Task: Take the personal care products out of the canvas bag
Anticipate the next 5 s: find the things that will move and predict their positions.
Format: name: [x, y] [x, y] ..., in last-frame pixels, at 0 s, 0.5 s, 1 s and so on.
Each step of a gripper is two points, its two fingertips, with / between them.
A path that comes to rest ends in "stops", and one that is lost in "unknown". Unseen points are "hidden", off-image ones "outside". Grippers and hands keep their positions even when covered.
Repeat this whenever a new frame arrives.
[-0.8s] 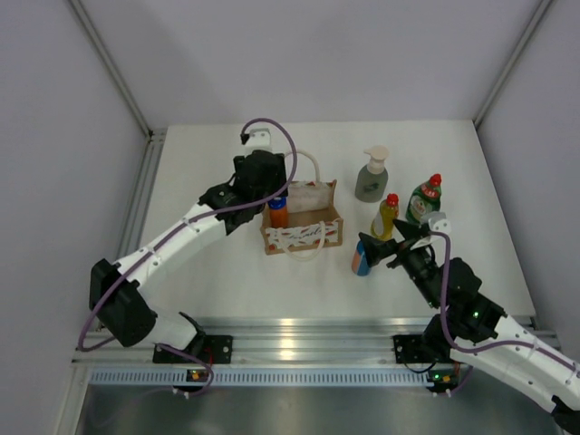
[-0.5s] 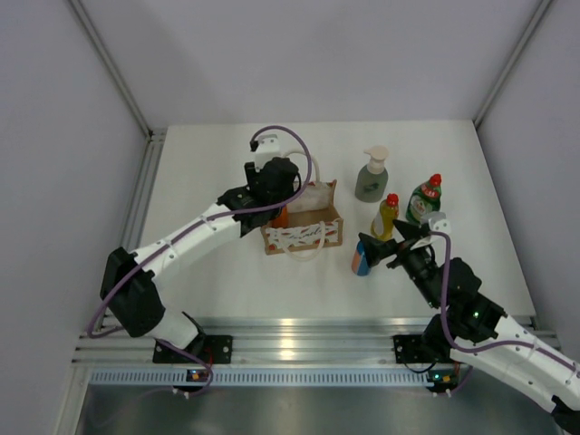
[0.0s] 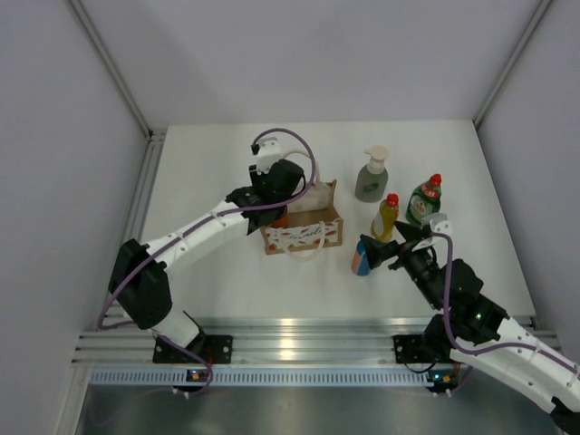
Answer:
orange bottle with blue top: [278, 211] [278, 211] [278, 211] [278, 211] hidden hidden hidden [282, 203] hidden hidden [208, 209]
robot's left gripper: [265, 187]/[279, 185] [264, 192]/[286, 189] [267, 196]/[289, 194] [263, 198]/[288, 196] [264, 208]/[289, 207] [267, 207]/[286, 205] [267, 206]/[287, 205] [268, 197]/[289, 196] [257, 175]/[280, 173] [222, 153]/[246, 146] [188, 195]/[207, 184]
robot's right gripper: [362, 233]/[394, 221] [362, 233]/[394, 221] [364, 233]/[396, 221] [364, 233]/[396, 221] [364, 233]/[396, 221] [364, 233]/[396, 221] [364, 234]/[396, 221] [367, 233]/[399, 220] [368, 232]/[400, 220] [369, 232]/[401, 219] [379, 224]/[413, 213]

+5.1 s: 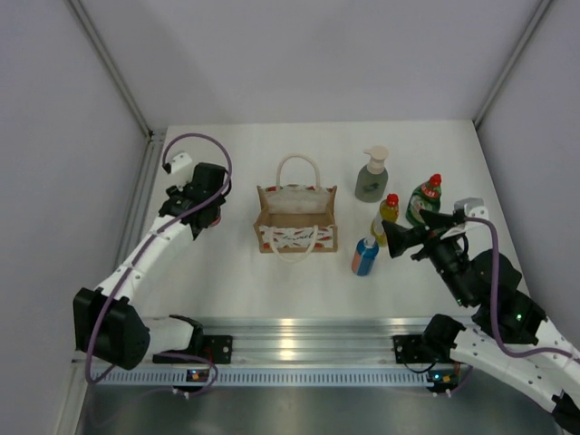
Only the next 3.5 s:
orange bottle with blue top: [208, 209] [213, 227] stops
robot's left gripper: [190, 207]/[208, 196] [198, 227]/[216, 217] [199, 228]/[216, 218] [194, 225]/[221, 208] [184, 203]/[216, 186] [148, 219]/[186, 205] [129, 241]/[168, 226] [134, 246]/[172, 232]
robot's right gripper: [385, 219]/[420, 209] [386, 225]/[421, 215] [386, 225]/[422, 215] [389, 222]/[425, 214] [386, 221]/[426, 215] [431, 216]/[476, 217] [447, 229]/[492, 232] [451, 230]/[497, 234]

